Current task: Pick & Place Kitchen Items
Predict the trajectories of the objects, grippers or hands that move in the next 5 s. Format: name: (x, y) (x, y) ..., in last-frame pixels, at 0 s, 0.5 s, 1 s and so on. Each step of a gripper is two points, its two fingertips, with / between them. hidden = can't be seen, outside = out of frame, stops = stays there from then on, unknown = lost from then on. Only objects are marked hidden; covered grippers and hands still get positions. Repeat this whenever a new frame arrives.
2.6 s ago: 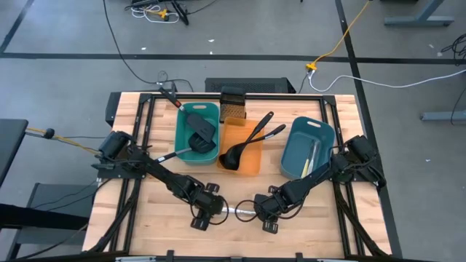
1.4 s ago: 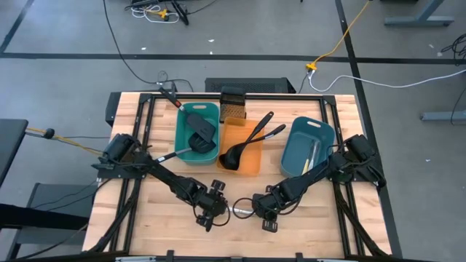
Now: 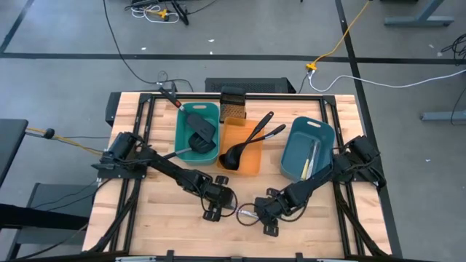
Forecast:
robot's left gripper: (222, 207)/(221, 208) (222, 208)/(222, 209) (222, 209)/(222, 210) (223, 210)/(222, 211) (224, 210)/(224, 211) (221, 211)/(221, 211) (220, 209)/(220, 210) (219, 212)/(219, 212) (221, 214)/(221, 214) (228, 207)/(228, 208) (235, 204)/(235, 204)
robot's right gripper: (262, 223)/(263, 213) (263, 224)/(264, 215) (265, 219)/(266, 213) (265, 217)/(266, 213) (265, 217)/(265, 213) (267, 220)/(267, 216) (262, 218)/(263, 209) (250, 212)/(250, 204) (251, 212)/(251, 203) (250, 211)/(250, 202) (256, 224)/(257, 216)

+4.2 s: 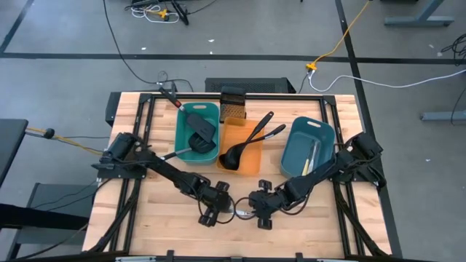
robot's left gripper: (224, 212)/(224, 213) (233, 206)/(232, 206) (235, 205)/(234, 205) (237, 206)/(237, 207) (236, 205)/(236, 205) (236, 205)/(236, 206) (235, 208)/(235, 208) stops
robot's right gripper: (252, 213)/(252, 205) (251, 213)/(252, 204) (258, 234)/(258, 228) (261, 231)/(261, 230) (267, 221)/(267, 221) (266, 212)/(266, 211) (264, 208)/(264, 207) (263, 202)/(262, 194) (261, 209)/(260, 200) (261, 206)/(260, 200) (262, 201)/(262, 199)

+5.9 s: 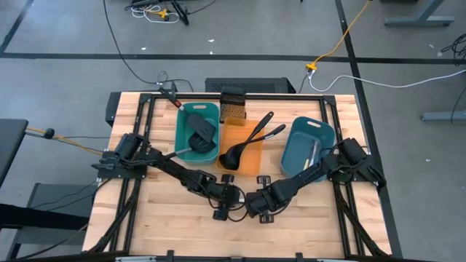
silver table knife: (242, 199) (242, 198) (242, 197) (243, 196) (245, 194) (246, 192) (252, 188) (265, 173) (288, 142) (304, 139) (308, 142)
robot's left gripper: (237, 198)/(236, 208) (235, 196)/(233, 206) (235, 195)/(233, 205) (236, 193)/(235, 202) (238, 191)/(236, 202) (238, 190)/(236, 201) (221, 182)/(220, 193) (210, 186)/(209, 196) stops
robot's right gripper: (260, 199)/(260, 197) (258, 199)/(258, 197) (258, 198)/(258, 197) (258, 198)/(258, 196) (261, 197)/(260, 195) (260, 194)/(259, 192) (268, 192)/(268, 190) (275, 181)/(275, 179) (294, 145)/(295, 143) (311, 144)/(313, 143) (309, 143)/(310, 142)

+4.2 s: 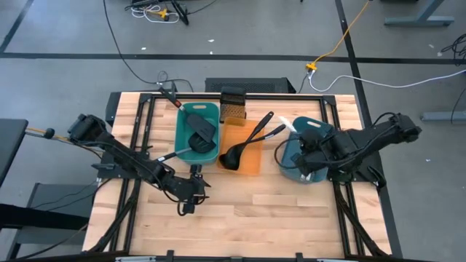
silver table knife: (297, 135) (308, 142) (308, 142) (307, 148) (308, 152) stops
robot's right gripper: (301, 143)/(302, 142) (310, 146)/(312, 145) (308, 144)/(310, 143) (308, 151)/(309, 150) (309, 155)/(310, 154) (308, 156)/(310, 155) (306, 156)/(308, 155) (306, 157)/(307, 156) (304, 158)/(310, 155) (306, 147)/(309, 146) (309, 129)/(309, 129)

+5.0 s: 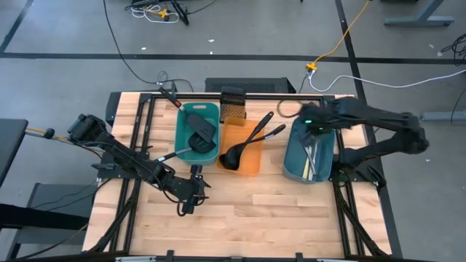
robot's left gripper: (211, 188)/(209, 198) (211, 188)/(209, 198) (211, 188)/(209, 198) (212, 185)/(210, 195) (203, 174)/(203, 177) (187, 138)/(187, 138) (168, 120)/(168, 120) (172, 135)/(172, 135) (169, 143)/(169, 143) (172, 141)/(172, 141) (181, 146)/(181, 146)
robot's right gripper: (309, 129)/(309, 129) (322, 111)/(322, 110) (311, 131)/(311, 130) (302, 142)/(302, 142) (300, 146)/(300, 146) (303, 145)/(303, 144) (307, 145)/(307, 144) (308, 149)/(307, 148) (306, 150)/(306, 149) (298, 151)/(298, 150) (297, 150)/(296, 150)

